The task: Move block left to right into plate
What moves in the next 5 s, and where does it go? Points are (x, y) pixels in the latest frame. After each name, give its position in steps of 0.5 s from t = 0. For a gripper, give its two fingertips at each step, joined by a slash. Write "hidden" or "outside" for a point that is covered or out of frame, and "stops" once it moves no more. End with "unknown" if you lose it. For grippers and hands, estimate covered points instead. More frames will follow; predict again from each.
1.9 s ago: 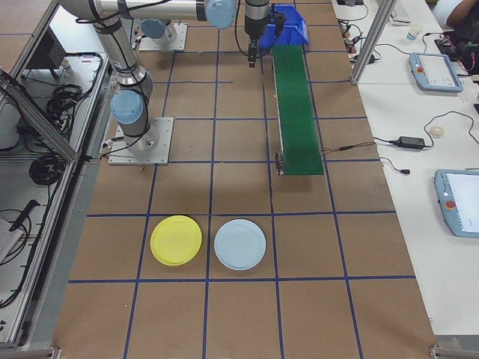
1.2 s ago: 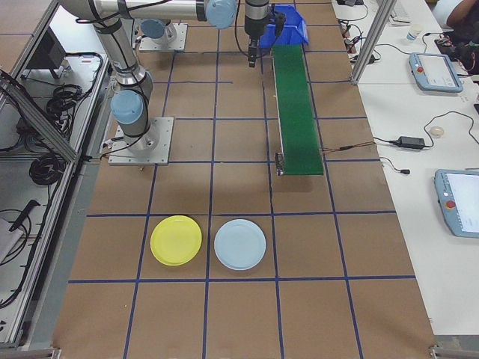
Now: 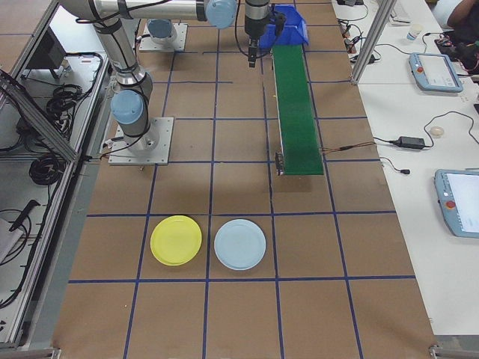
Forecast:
yellow cube: hidden hidden hidden hidden hidden hidden (277, 20) (281, 36) (285, 48) (286, 53) (287, 59)
right gripper: outside outside outside outside outside outside (275, 23)/(275, 17) (279, 38)/(279, 31) (282, 49)/(281, 42) outside outside

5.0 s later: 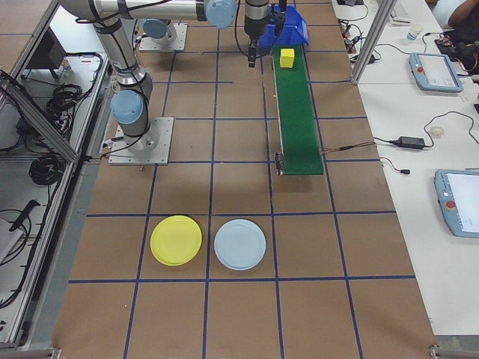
yellow cube: (287, 58) (288, 63) (289, 67) (289, 72) (290, 76) (290, 81) (291, 86) (292, 91) (292, 96) (293, 101) (293, 106)
purple cube: hidden hidden hidden hidden hidden hidden hidden (282, 28) (282, 36) (283, 44) (283, 52)
right gripper: outside outside outside outside outside outside outside (279, 30)/(278, 24) (279, 34)/(279, 28) (280, 39)/(279, 32) (281, 43)/(280, 36)

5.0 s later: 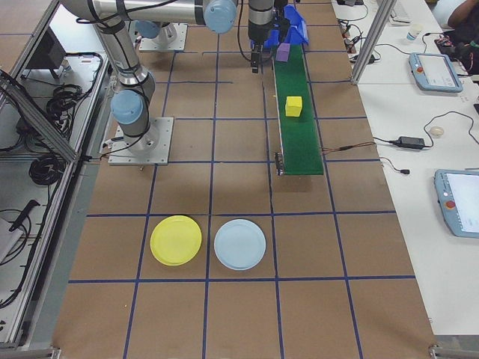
yellow cube: (293, 106) (294, 112) (295, 118) (296, 123) (296, 127) (297, 131) (295, 143) (292, 157) (244, 197) (193, 235) (186, 236)
purple cube: (283, 52) hidden hidden hidden hidden (286, 73) (286, 77) (287, 82) (288, 87) (288, 93) (289, 98)
left gripper: (255, 73)/(255, 67) (269, 90)/(269, 84) (283, 108)/(282, 100) (294, 123)/(293, 115) (298, 131)/(297, 122) (302, 139)/(301, 129) (301, 152)/(300, 141) (299, 166)/(298, 154) (249, 206)/(249, 194) (195, 247)/(196, 233) (182, 252)/(184, 238)

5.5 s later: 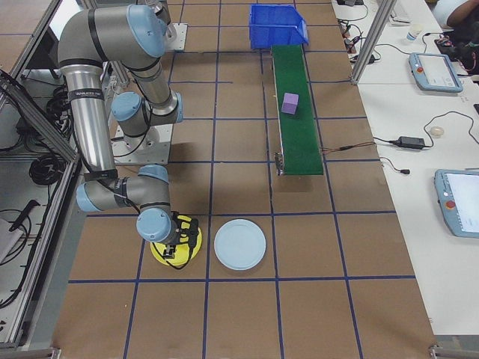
purple cube: (290, 104) hidden hidden hidden hidden hidden (294, 139) (293, 145) (282, 174) (265, 198) (249, 222)
left gripper: (169, 257)/(171, 242) (206, 229)/(207, 216) (242, 201)/(243, 189) (279, 172)/(278, 162) (286, 162)/(286, 152) (292, 152)/(292, 142) (295, 148)/(295, 138) (294, 152)/(293, 142) (285, 183)/(284, 171) (268, 210)/(267, 196) (251, 236)/(251, 220)

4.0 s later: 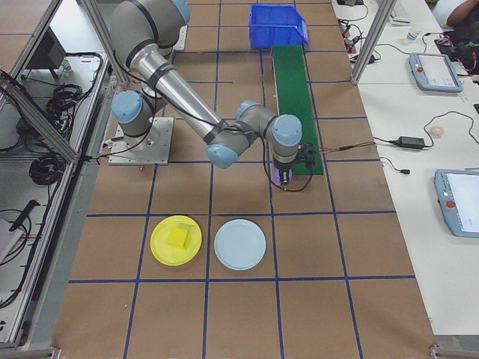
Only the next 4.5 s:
purple cube: (281, 175) (265, 199) (248, 223) (236, 241) stops
left gripper: (284, 184)/(284, 172) (268, 210)/(267, 196) (251, 236)/(251, 221) (238, 252)/(238, 235) (239, 231)/(239, 217) (239, 211)/(239, 199) (244, 183)/(244, 173) (265, 124)/(265, 116) (262, 92)/(262, 86) (259, 61)/(259, 55)

